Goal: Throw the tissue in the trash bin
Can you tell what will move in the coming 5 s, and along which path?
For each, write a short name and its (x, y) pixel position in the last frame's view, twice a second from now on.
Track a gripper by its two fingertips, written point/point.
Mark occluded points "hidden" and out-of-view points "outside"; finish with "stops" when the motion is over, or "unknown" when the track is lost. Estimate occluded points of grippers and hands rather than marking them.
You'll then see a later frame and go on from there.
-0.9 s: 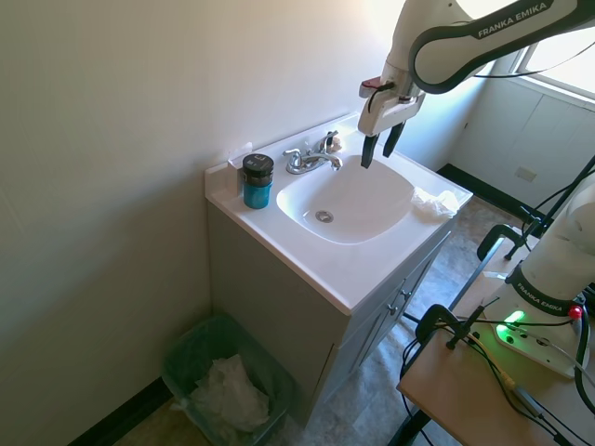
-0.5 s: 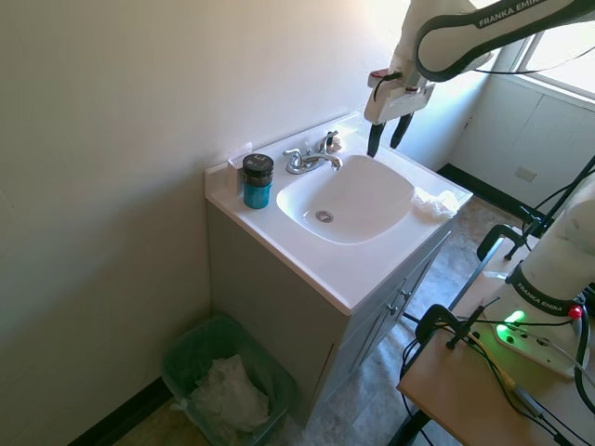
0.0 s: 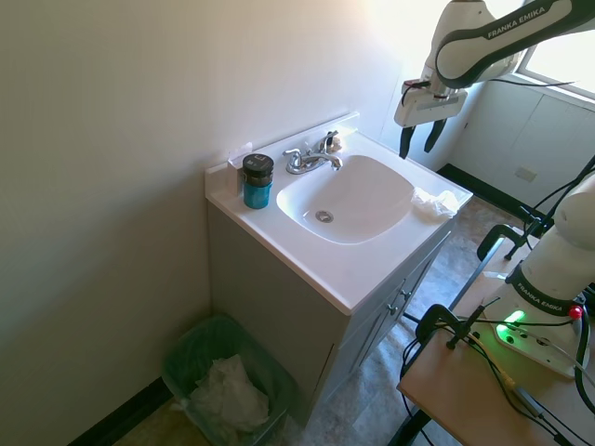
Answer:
crumpled white tissue: (434, 203) (434, 203) (435, 203) (438, 202) (438, 202) (433, 199) (399, 185) (330, 200) (288, 233) (262, 270) (243, 296)
gripper: (425, 146)/(403, 153) (444, 179)/(422, 185) (448, 194)/(427, 200) (448, 194)/(429, 200) (443, 197)/(432, 200) (433, 195)/(431, 195) (396, 174)/(396, 174) (318, 186)/(318, 186) (250, 243)/(250, 243) (237, 272)/(237, 272) (242, 277)/(235, 281)

